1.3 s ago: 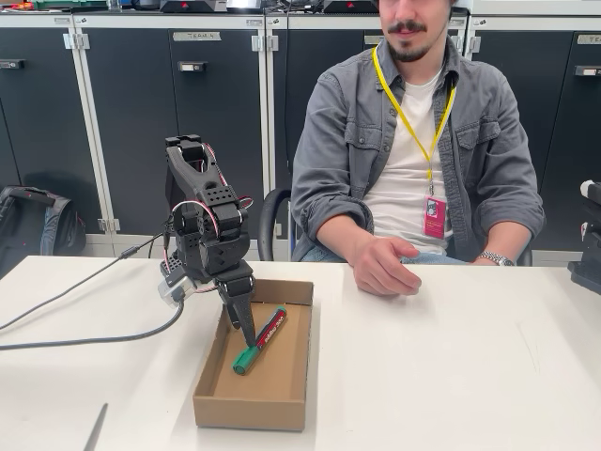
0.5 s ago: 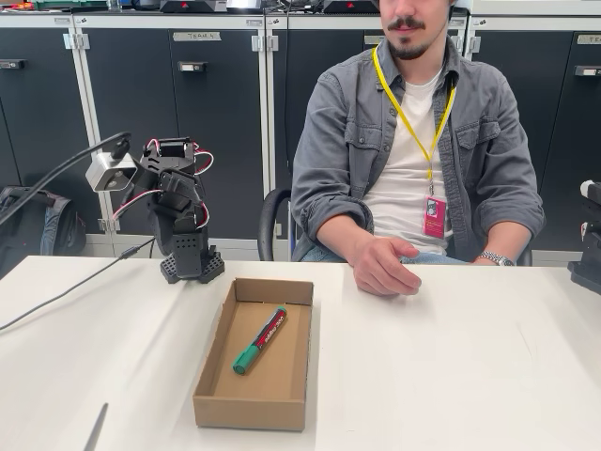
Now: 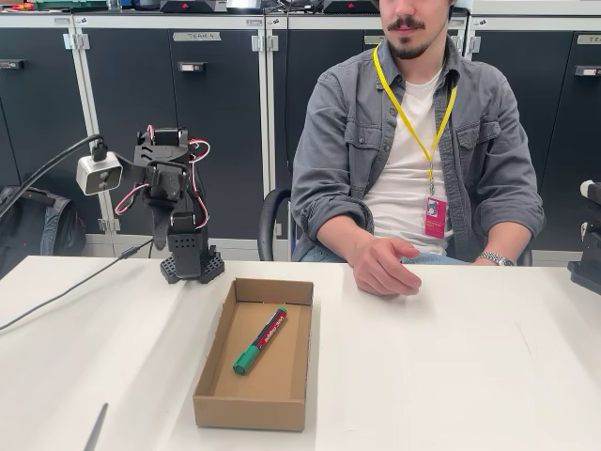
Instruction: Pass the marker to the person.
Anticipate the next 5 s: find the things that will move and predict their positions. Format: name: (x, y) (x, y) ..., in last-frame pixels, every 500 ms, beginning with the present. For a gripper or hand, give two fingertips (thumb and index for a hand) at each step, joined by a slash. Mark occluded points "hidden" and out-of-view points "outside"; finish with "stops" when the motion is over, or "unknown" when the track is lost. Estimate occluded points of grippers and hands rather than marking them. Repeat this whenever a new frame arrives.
green-capped marker: (260, 340) (260, 340) (260, 340) (260, 340) (260, 340) (260, 340) (260, 340) (260, 340) (253, 338) (247, 325) (232, 273)
seated person's hand: (417, 253)/(420, 283) (417, 252)/(420, 283) (417, 252)/(420, 283) (417, 252)/(420, 283) (417, 252)/(420, 283) (417, 252)/(420, 283) (417, 252)/(420, 283) (417, 252)/(420, 283) (417, 252)/(420, 283) (416, 252)/(420, 283) (377, 228)/(419, 238)
gripper: (171, 248)/(191, 204) (168, 257)/(193, 227) (242, 268)/(295, 265) (231, 272)/(281, 276) (222, 308)/(270, 323) (240, 339)/(290, 351) (258, 322)/(306, 339) (244, 334)/(290, 355) (235, 351)/(268, 364) (236, 351)/(244, 354) (234, 295)/(242, 297)

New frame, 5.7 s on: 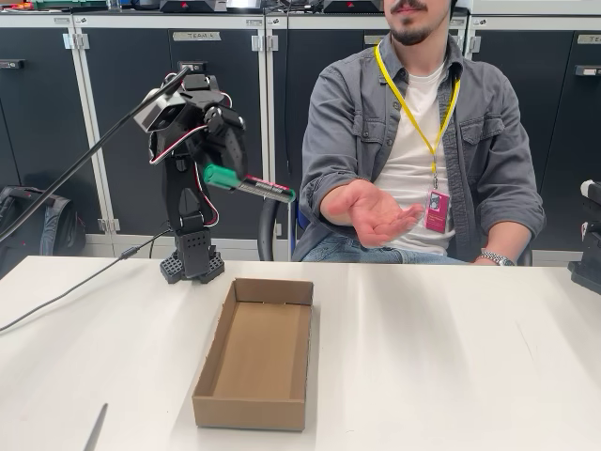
green-capped marker: (249, 185) (339, 163) (388, 157) (393, 176) (392, 195) (391, 201) (392, 208) (399, 221) (400, 221) (413, 226) (405, 272)
seated person's hand: (331, 210)/(421, 207) (330, 212)/(419, 209) (329, 209)/(419, 206) (334, 209)/(422, 206) (339, 213)/(429, 210) (338, 214)/(428, 210) (338, 216)/(429, 210) (341, 219)/(430, 209) (352, 220)/(433, 213) (413, 228)/(450, 235) (426, 268)/(440, 292)
gripper: (248, 193)/(256, 185) (362, 177)/(368, 168) (398, 160)/(402, 150) (401, 182)/(404, 172) (398, 203)/(403, 195) (394, 211)/(400, 203) (392, 215)/(398, 208) (389, 216)/(415, 187) stops

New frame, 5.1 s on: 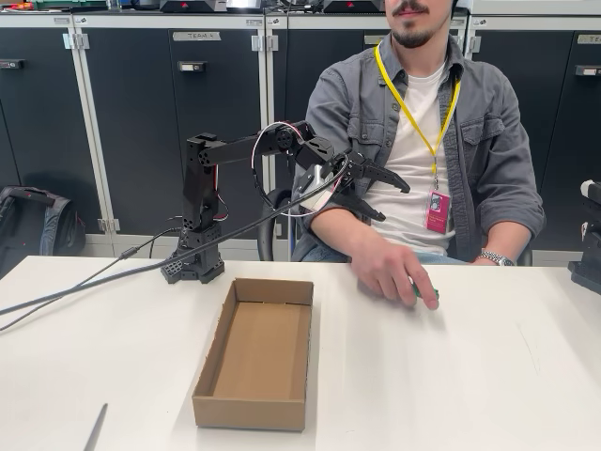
passerby's left hand: outside outside outside outside (23, 135)/(18, 145) (109, 136)/(107, 147) (258, 139)/(255, 150) outside outside outside (584, 193)/(578, 205)
passerby's right hand: outside outside outside outside outside (178, 99)/(176, 110) (293, 91)/(287, 104) outside outside outside outside

